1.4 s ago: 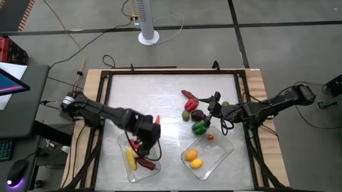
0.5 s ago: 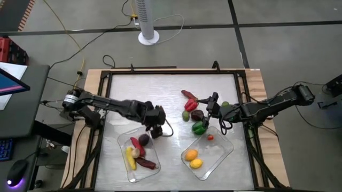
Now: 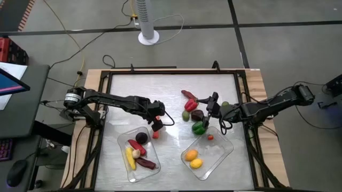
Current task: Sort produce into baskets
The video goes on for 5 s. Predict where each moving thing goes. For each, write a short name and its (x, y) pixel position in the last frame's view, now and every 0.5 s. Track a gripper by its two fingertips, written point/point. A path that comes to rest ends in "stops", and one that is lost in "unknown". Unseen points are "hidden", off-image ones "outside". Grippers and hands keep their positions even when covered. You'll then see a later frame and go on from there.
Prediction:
orange carrot: (157, 127) (155, 128) (154, 128) (153, 129) (155, 127) (156, 127) (157, 139) (146, 150) (135, 154) (136, 150) (142, 149)
robot's left gripper: (154, 113)/(160, 123) (155, 114)/(160, 123) (153, 117)/(158, 126) (154, 118)/(157, 124) (163, 119)/(164, 121) (166, 122)/(166, 122) (171, 136)/(171, 137) (159, 155)/(158, 155) (148, 157)/(147, 158) (145, 146)/(145, 148) (146, 143)/(145, 149)

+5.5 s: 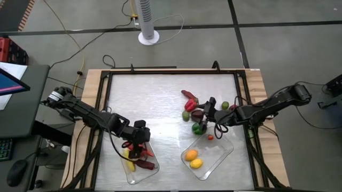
robot's left gripper: (148, 140)/(146, 150) (154, 137)/(153, 147) (164, 124)/(164, 133) (173, 115)/(175, 123) (179, 111)/(179, 120) (179, 113)/(179, 122) (169, 109)/(170, 119) (160, 100)/(162, 109) (150, 75)/(154, 84) (144, 74)/(148, 83) (139, 74)/(143, 84)
robot's right gripper: (190, 116)/(195, 106) (196, 116)/(201, 105) (200, 114)/(205, 104) (200, 114)/(205, 104) (200, 114)/(205, 104) (198, 115)/(204, 105) (196, 113)/(201, 103) (196, 111)/(202, 102) (197, 101)/(204, 94) (194, 95)/(201, 89) (189, 97)/(196, 89)

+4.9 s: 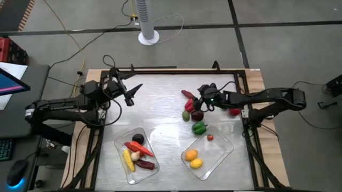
red bell pepper: (191, 105) (191, 105) (192, 104) (192, 103) (192, 103) (189, 114) (175, 125) (164, 134) (153, 145) (147, 153) (146, 156)
robot's left gripper: (137, 74)/(142, 83) (136, 74)/(141, 84) (136, 74)/(140, 84) (135, 74)/(140, 83) (135, 74)/(140, 83) (136, 75)/(141, 84) (141, 86)/(142, 96) (130, 100)/(127, 110) (129, 95)/(127, 106) stops
robot's right gripper: (190, 97)/(197, 90) (187, 97)/(196, 89) (187, 105)/(195, 97) (190, 103)/(195, 98) (187, 103)/(190, 98) (183, 114)/(186, 108) (172, 124)/(175, 117) (157, 137)/(158, 130) (150, 147)/(149, 139) (143, 155)/(141, 147) (142, 157)/(141, 147)

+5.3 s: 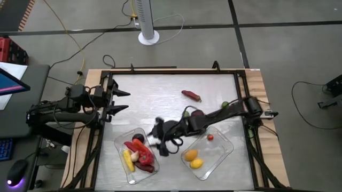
long dark red chili pepper: (191, 96) (191, 96) (191, 96) (191, 96) (191, 96) (191, 96) (191, 96) (191, 96) (181, 98) (163, 118) (145, 139)
robot's left gripper: (130, 95)/(129, 105) (131, 95)/(129, 105) (136, 94)/(135, 103) (136, 93)/(136, 103) (136, 93)/(136, 103) (137, 93)/(136, 103) (137, 93)/(136, 103) (136, 92)/(136, 102) (135, 92)/(135, 102) (129, 90)/(130, 100) (130, 89)/(130, 99)
robot's right gripper: (148, 147)/(147, 136) (173, 114)/(177, 105) (188, 102)/(193, 95) (189, 101)/(194, 94) (185, 102)/(190, 95) (184, 103)/(191, 93) (191, 99)/(198, 91) (193, 100)/(198, 95) (186, 101)/(188, 98) (166, 124)/(167, 119) (148, 145)/(148, 139)

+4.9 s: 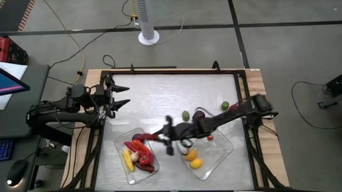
long dark red chili pepper: (147, 137) (135, 148) (137, 151) stops
robot's right gripper: (153, 140)/(154, 133) (140, 149)/(139, 141) (153, 135)/(154, 125) (175, 120)/(179, 111) (182, 118)/(187, 108) (182, 120)/(187, 110) (183, 117)/(187, 111) (180, 126)/(182, 118) (200, 146)/(202, 137) (203, 142)/(208, 133) (201, 141)/(207, 129)

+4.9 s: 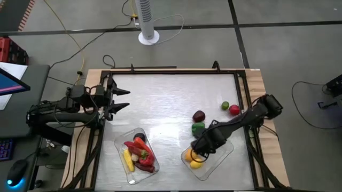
green lime: (225, 106) (225, 106) (225, 106) hidden hidden hidden hidden (208, 145) (202, 149) stops
robot's right gripper: (204, 145)/(210, 133) (204, 124)/(210, 111) (214, 108)/(222, 100) (221, 109)/(230, 102) (221, 110)/(228, 105) (219, 110)/(223, 106) (205, 130)/(208, 124) (216, 145)/(221, 136) (224, 118)/(232, 111) (228, 113)/(235, 106) (230, 116)/(237, 105)

